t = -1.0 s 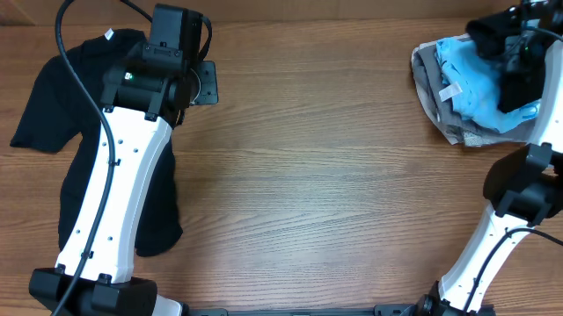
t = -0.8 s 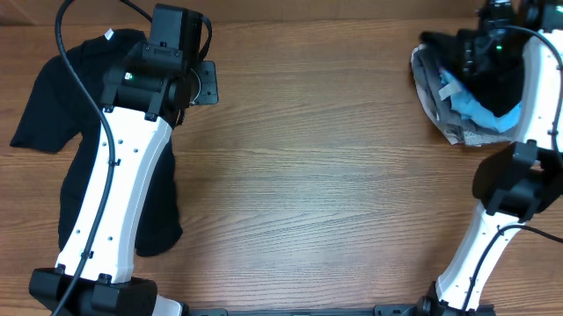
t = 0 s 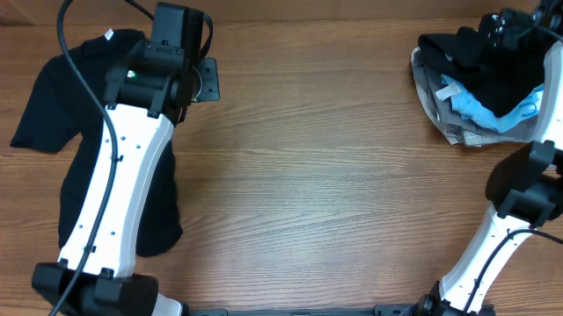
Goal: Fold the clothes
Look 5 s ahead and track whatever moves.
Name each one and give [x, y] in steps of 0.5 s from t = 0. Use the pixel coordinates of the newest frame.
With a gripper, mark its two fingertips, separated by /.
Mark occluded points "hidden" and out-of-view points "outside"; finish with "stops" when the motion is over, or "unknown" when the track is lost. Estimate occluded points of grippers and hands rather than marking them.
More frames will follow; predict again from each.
robot's left gripper: [183, 80]/[204, 78] [192, 87]/[211, 86] [177, 88]/[225, 84] [177, 88]/[225, 84] [177, 88]/[225, 84] [177, 88]/[225, 84] [177, 89]/[225, 85] [177, 89]/[225, 85] [183, 93]/[231, 90] [137, 162]/[190, 154] [147, 173]/[192, 167]
robot's right gripper: [494, 32]/[534, 46] [478, 63]/[515, 79] outside [426, 53]/[470, 57] [411, 50]/[465, 42] [396, 160]/[445, 145] [383, 188]/[426, 175] stops

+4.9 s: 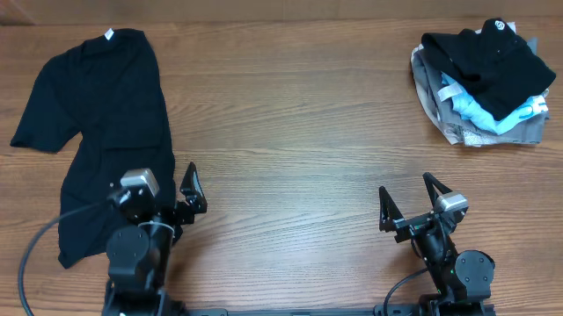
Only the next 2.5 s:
robot's left gripper: [145, 171]/[191, 164] [150, 178]/[194, 176] [150, 188]/[192, 183] [139, 191]/[181, 182] stops

